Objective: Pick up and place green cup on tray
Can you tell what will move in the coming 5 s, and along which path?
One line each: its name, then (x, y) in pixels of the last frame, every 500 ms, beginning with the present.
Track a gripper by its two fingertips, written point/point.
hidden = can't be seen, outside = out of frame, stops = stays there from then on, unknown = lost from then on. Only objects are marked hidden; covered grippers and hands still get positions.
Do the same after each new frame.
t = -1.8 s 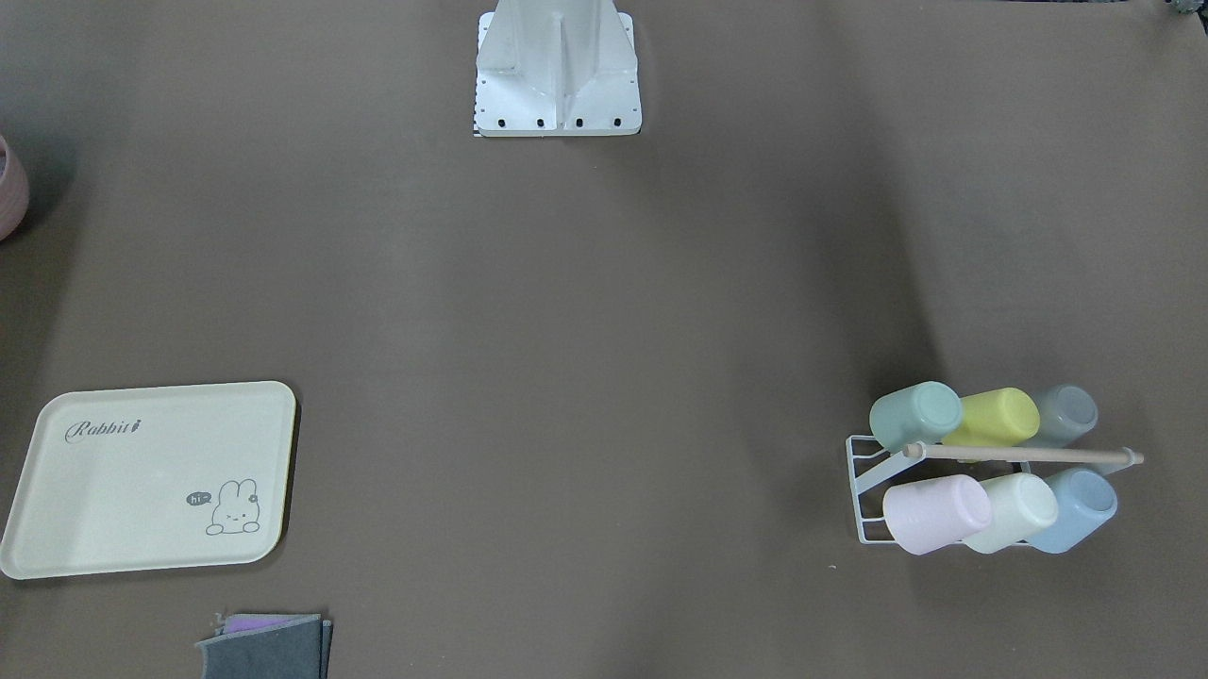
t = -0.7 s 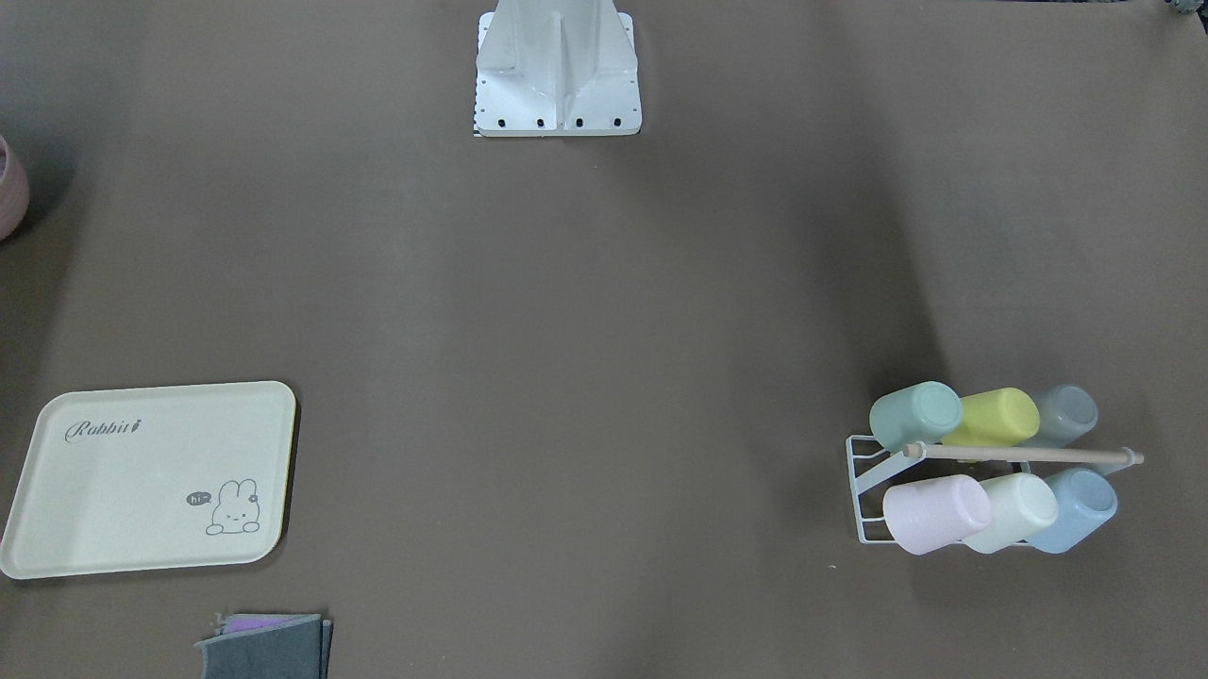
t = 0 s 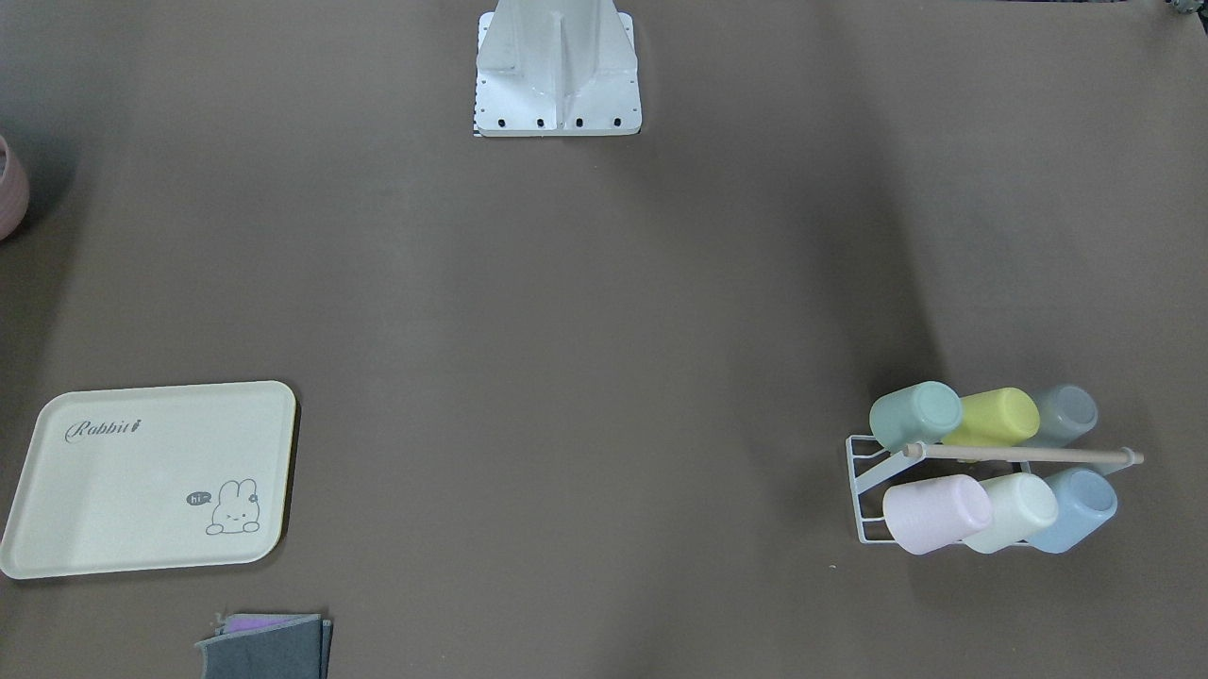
robot's left gripper: outside outside outside outside outside outside (1206, 234)/(1136, 239) (1087, 214)/(1008, 211) (987, 226)/(907, 211) (882, 230)/(809, 199) (831, 246)/(792, 219)
robot's right gripper: outside outside outside outside outside outside outside (18, 467)/outside (44, 462)/outside (46, 463)/(1, 472) (21, 468)/(16, 469)

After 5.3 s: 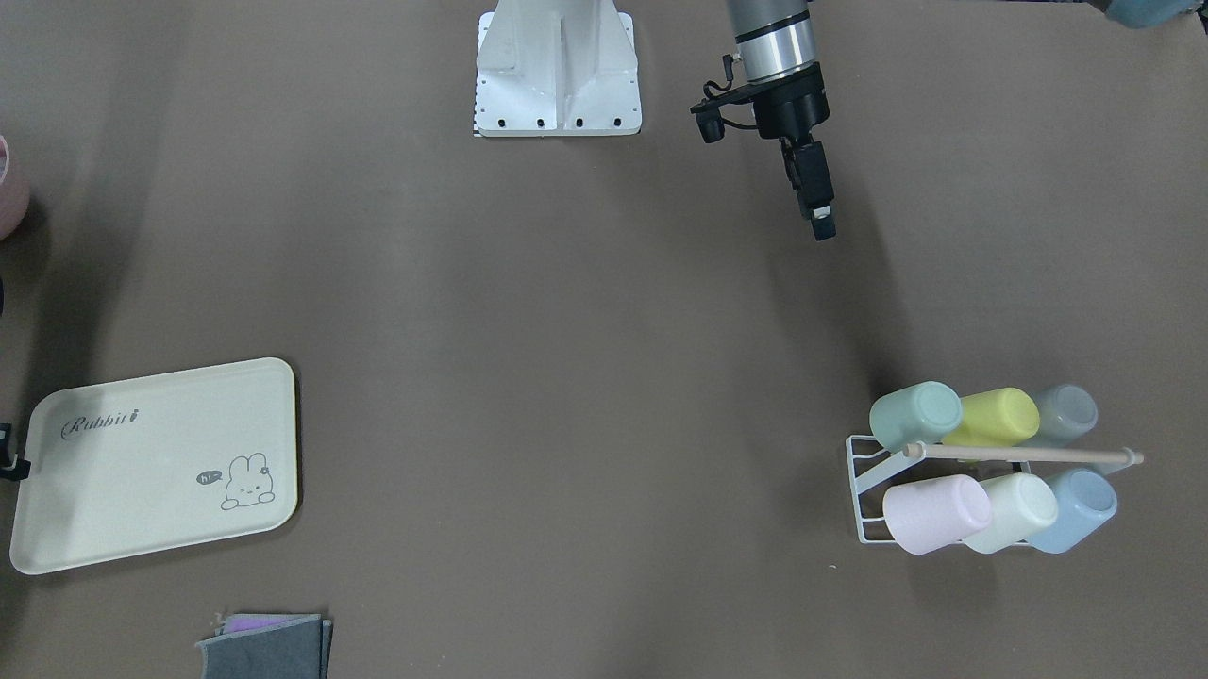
white rabbit tray: (159, 464) (174, 461) (265, 448) (366, 434) (467, 419) (517, 409) (549, 402) stops
robot's left gripper: (827, 238)/(815, 219) (832, 254)/(866, 237) (857, 344)/(908, 318) (895, 376)/(947, 347) (880, 382)/(937, 352) (851, 388)/(909, 360) (853, 402)/(912, 374) (868, 419)/(932, 389) (881, 428)/(945, 397) (885, 434)/(941, 406) (912, 436)/(960, 412)
robot's right gripper: (17, 467)/(16, 468) (28, 464)/(26, 464) (67, 461)/(65, 461) (182, 439)/(181, 439) (336, 399)/(335, 399) (433, 354)/(432, 354) (452, 339)/(451, 339) (390, 370)/(361, 371) (217, 413)/(131, 420) outside outside

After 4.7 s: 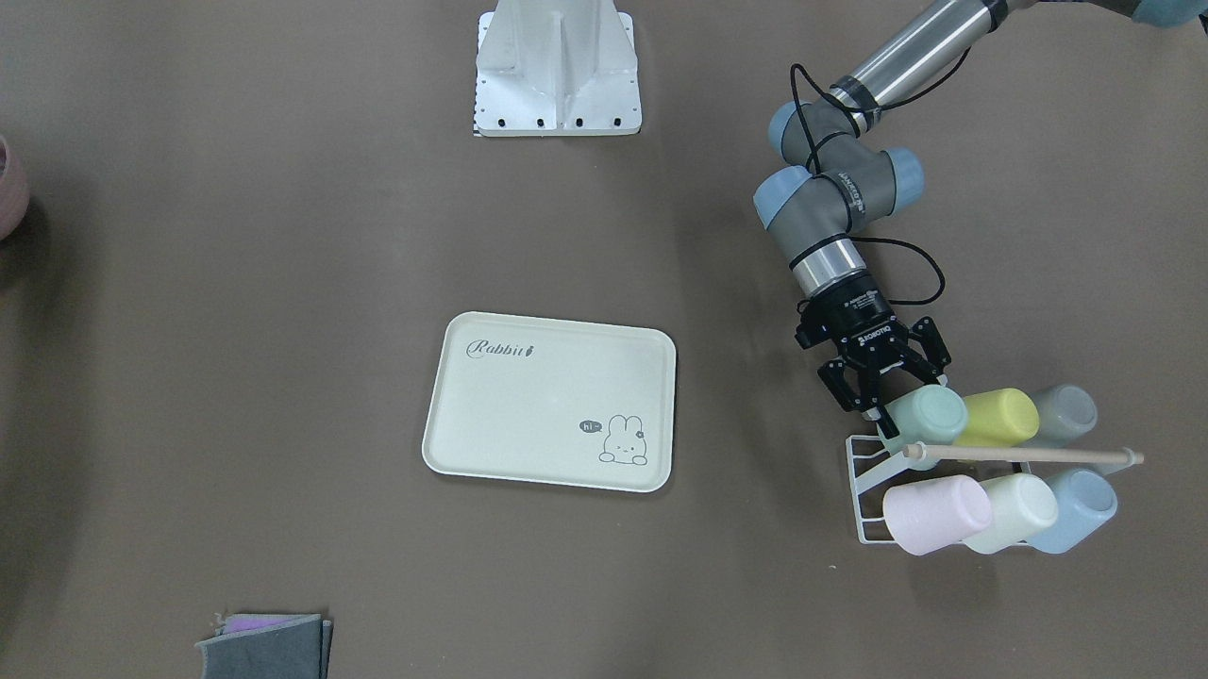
green cup: (923, 422) (942, 419) (921, 394) (896, 366) (862, 342) (747, 343) (633, 345) (523, 348) (526, 359) (529, 370) (532, 381)
robot's left gripper: (897, 435)/(945, 411) (918, 432)/(967, 409) (942, 399)/(992, 381) (966, 340)/(1015, 330) (839, 336)/(873, 345) (730, 366)/(721, 359) (612, 394)/(588, 367) (540, 366)/(514, 328) (525, 368)/(500, 326) (541, 386)/(512, 345) (551, 398)/(521, 358)

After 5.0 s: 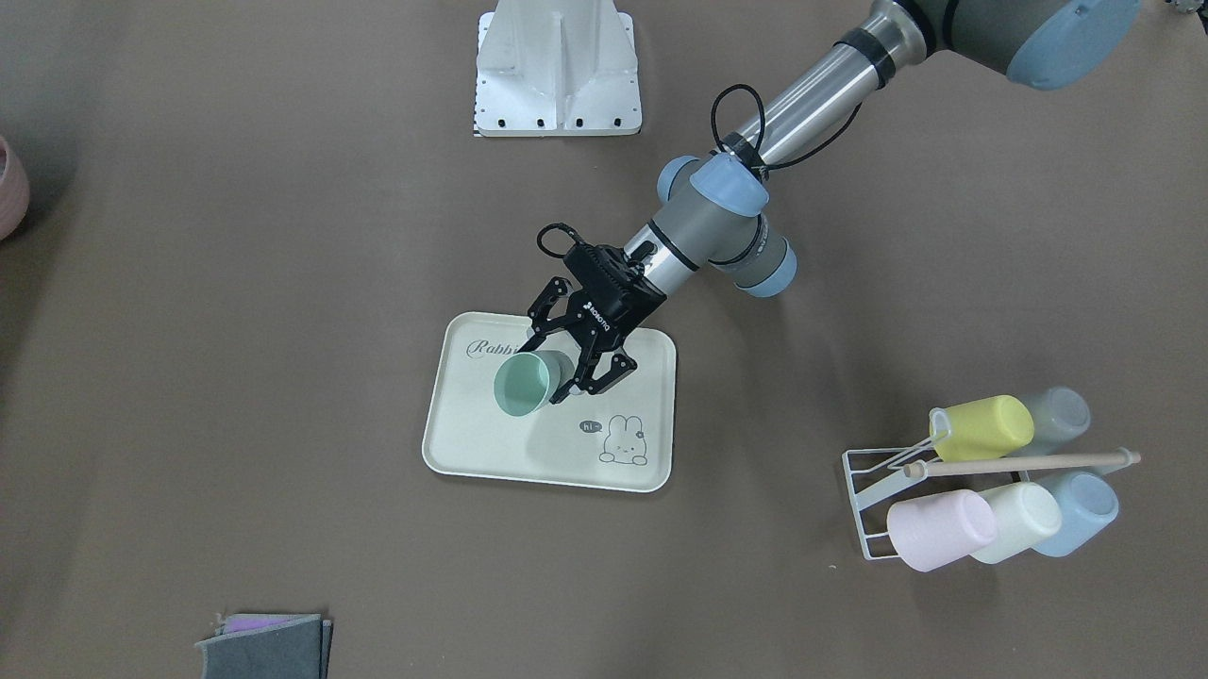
green cup: (532, 381) (533, 380) (534, 379) (538, 380) (541, 382) (545, 383) (549, 385) (553, 389) (558, 394) stops
robot's left gripper: (551, 398)/(521, 358) (554, 402)/(523, 363) (554, 396)/(524, 357) (558, 398)/(528, 359) (564, 402)/(534, 365) (568, 404)/(538, 367) (571, 405)/(539, 366) (573, 406)/(539, 366) (574, 406)/(539, 365) (578, 406)/(538, 358) (564, 393)/(521, 340)

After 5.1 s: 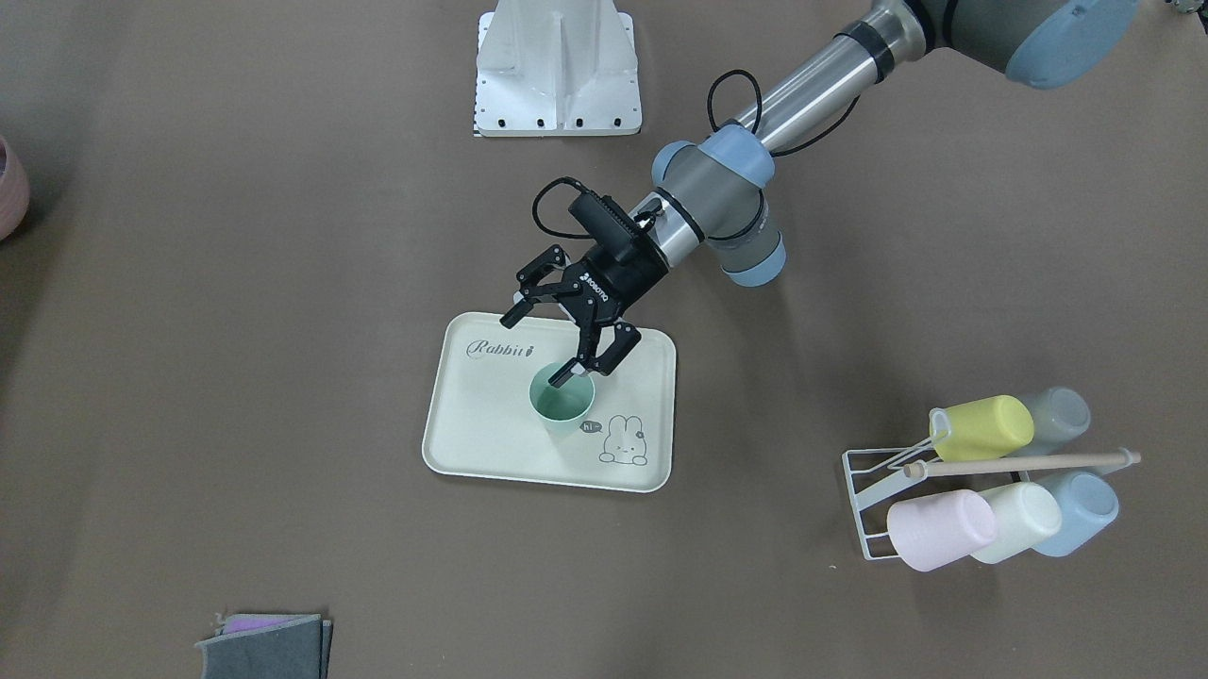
robot's left gripper: (552, 382)/(507, 328) (529, 386)/(470, 330) (771, 444)/(676, 395) (1165, 454)/(1048, 426) outside/(1206, 395) outside outside/(1201, 340) outside outside stops

